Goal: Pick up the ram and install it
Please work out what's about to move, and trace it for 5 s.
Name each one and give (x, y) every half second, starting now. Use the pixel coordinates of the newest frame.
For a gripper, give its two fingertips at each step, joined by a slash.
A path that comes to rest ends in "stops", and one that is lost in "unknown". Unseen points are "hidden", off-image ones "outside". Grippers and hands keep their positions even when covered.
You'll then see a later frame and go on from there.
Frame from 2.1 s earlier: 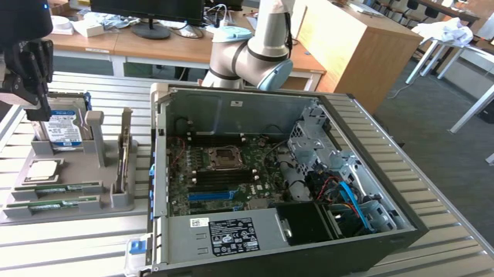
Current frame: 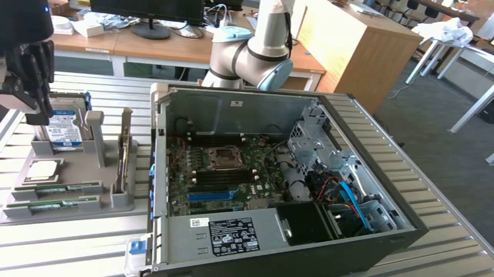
gripper: (45, 118)/(42, 124) (46, 121)/(43, 127) (48, 126)/(45, 132) (48, 127)/(45, 133) (49, 125)/(44, 135) (50, 128)/(45, 137) (51, 131)/(47, 141) (52, 134)/(48, 144) (53, 137)/(49, 147) (54, 139)/(50, 149) (55, 142)/(50, 151)

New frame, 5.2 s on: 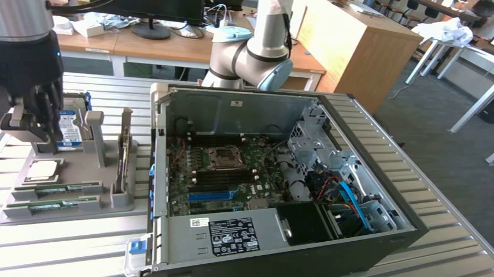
gripper: (55, 142)/(51, 152) (56, 144)/(52, 154) (56, 146)/(52, 156) (57, 148)/(53, 158) (58, 150)/(54, 160) (59, 152)/(54, 162) (59, 155)/(55, 164) (60, 157)/(56, 167) (61, 159)/(57, 169) (62, 161)/(58, 171) (62, 163)/(58, 173)

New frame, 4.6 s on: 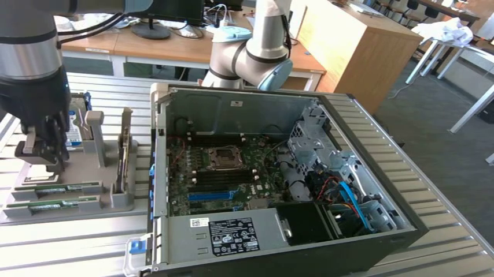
gripper: (62, 162)/(58, 171) (62, 164)/(59, 173) (63, 166)/(59, 175) (64, 167)/(60, 177) (64, 169)/(61, 179) (65, 171)/(61, 181) (65, 173)/(62, 182) (66, 174)/(63, 184) (67, 176)/(63, 186) stops

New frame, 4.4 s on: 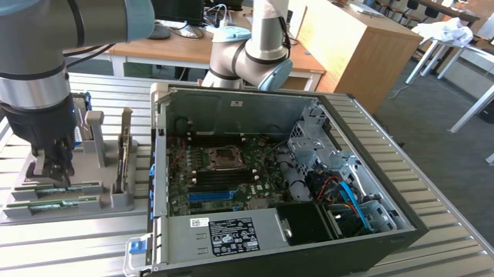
gripper: (67, 178)/(64, 187) (67, 178)/(64, 188) (67, 180)/(63, 189) (66, 181)/(63, 190) (67, 181)/(63, 191) (68, 184)/(64, 194) (68, 186)/(65, 196) stops

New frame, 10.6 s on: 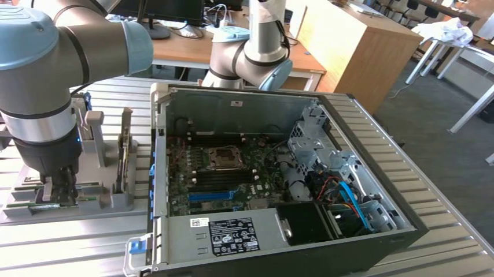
green RAM stick: (52, 205) (52, 205) (52, 205) (52, 205) (52, 205) (52, 205) (52, 203) (52, 201) (51, 198) (50, 195) (48, 190)
gripper: (71, 200)/(69, 206) (71, 200)/(69, 206) (70, 202)/(70, 204) (70, 202)/(70, 203) (70, 202)/(70, 203) (70, 202)/(70, 203) (70, 201)/(69, 201) (69, 199)/(69, 199) (68, 196)/(68, 197) (67, 193)/(66, 193) (65, 188)/(65, 189)

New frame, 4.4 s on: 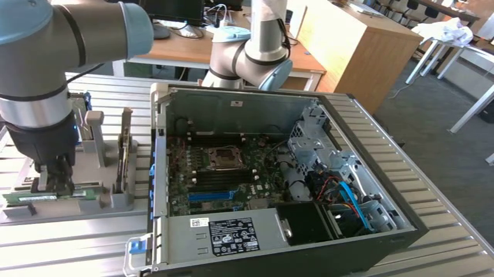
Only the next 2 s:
green RAM stick: (50, 196) (48, 191) (46, 186) (44, 181) (42, 176)
gripper: (67, 193)/(67, 194) (65, 189)/(65, 190) (63, 184)/(63, 184) (61, 178)/(61, 178) (59, 173)/(59, 174)

